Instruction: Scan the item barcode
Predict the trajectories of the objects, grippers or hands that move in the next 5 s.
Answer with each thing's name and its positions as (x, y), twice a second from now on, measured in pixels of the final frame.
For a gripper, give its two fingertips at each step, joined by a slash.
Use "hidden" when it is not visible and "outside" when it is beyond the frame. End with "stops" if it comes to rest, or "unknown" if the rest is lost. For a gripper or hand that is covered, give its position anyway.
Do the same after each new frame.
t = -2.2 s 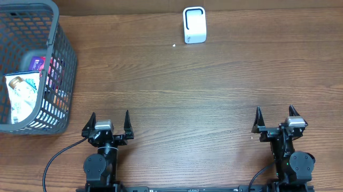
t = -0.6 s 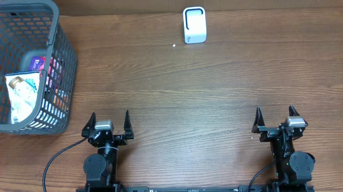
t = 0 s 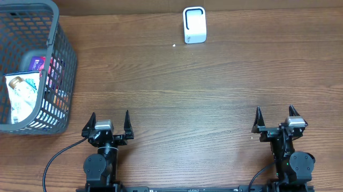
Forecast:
robot's left gripper: (95, 115)/(124, 113) (95, 115)/(124, 113) (95, 115)/(124, 113) (106, 108)/(134, 111) (111, 105)/(142, 120) (86, 84)/(127, 96) (75, 63)/(114, 62) outside/(0, 51) outside outside (3, 101)/(21, 79)

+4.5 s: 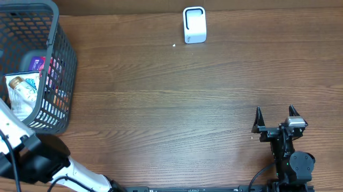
white tube with gold cap: (27, 94) (27, 94) (27, 94) (27, 94) (27, 94) (28, 94) (24, 74) (19, 32) (118, 29) (148, 60) (177, 90)
robot's left gripper: outside (3, 101)/(21, 79) (13, 105)/(30, 85) (20, 103)/(31, 90) (27, 106)/(36, 96) (29, 100)/(30, 99) (10, 65)/(10, 65) outside (112, 9)/(112, 9) (179, 59)/(180, 59) (180, 91)/(184, 91)

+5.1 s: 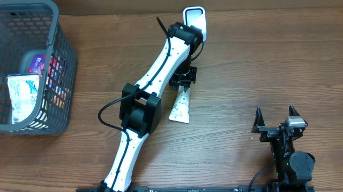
robot's left gripper: (179, 91)/(185, 91) (172, 76)/(181, 76) (59, 39)/(83, 27) outside (6, 78)/(24, 57) (25, 86)/(41, 69) (33, 80)/(33, 80) (20, 73)/(20, 73) outside outside/(17, 53) (17, 94)/(35, 76)

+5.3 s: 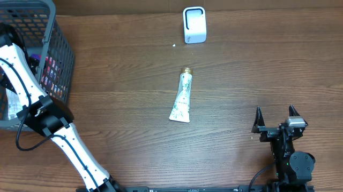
white and blue pouch: (23, 94) (24, 92) (26, 91) (27, 90) (28, 77) (34, 64) (47, 77) stops
pink and purple packet: (42, 70) (43, 70) (43, 70) (44, 70) (44, 66) (43, 63) (41, 63) stops
robot's left gripper: (18, 96)/(35, 77) (22, 98)/(39, 81) (33, 94)/(45, 83) (43, 88)/(43, 88) (33, 66)/(33, 66) (18, 46)/(18, 46) outside/(1, 33) (9, 63)/(29, 42) (11, 76)/(26, 57) (36, 85)/(48, 72) (40, 90)/(50, 77)

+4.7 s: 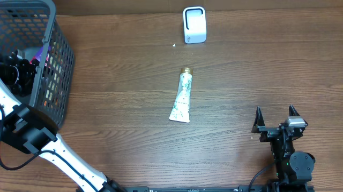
white and blue pouch: (47, 78) (47, 78) (46, 78) (46, 77) (47, 76) (47, 78) (47, 77) (18, 44) (60, 29) (133, 54) (157, 79)
pink and purple packet: (41, 61) (40, 60) (40, 59) (35, 59) (33, 59) (34, 59) (34, 59) (34, 63) stops
robot's left gripper: (40, 88)/(53, 75) (39, 91)/(49, 78) (44, 95)/(55, 81) (32, 97)/(47, 83) (28, 91)/(46, 73) (37, 90)/(54, 75) (49, 86)/(49, 86) (11, 47)/(11, 47) (49, 19)/(49, 19) (139, 57)/(139, 57) (152, 81)/(152, 81)

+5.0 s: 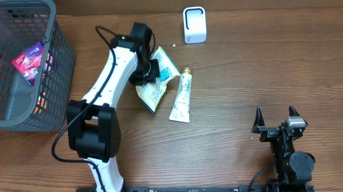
white and blue pouch: (157, 79) (165, 91) (166, 88) (167, 85) stops
robot's left gripper: (152, 81)/(152, 81) (157, 93)/(167, 89) (161, 73)/(164, 72) (114, 36)/(123, 32) outside outside (13, 88)/(23, 68) (20, 84)/(30, 68) (29, 80)/(33, 74) (32, 80)/(32, 80) outside

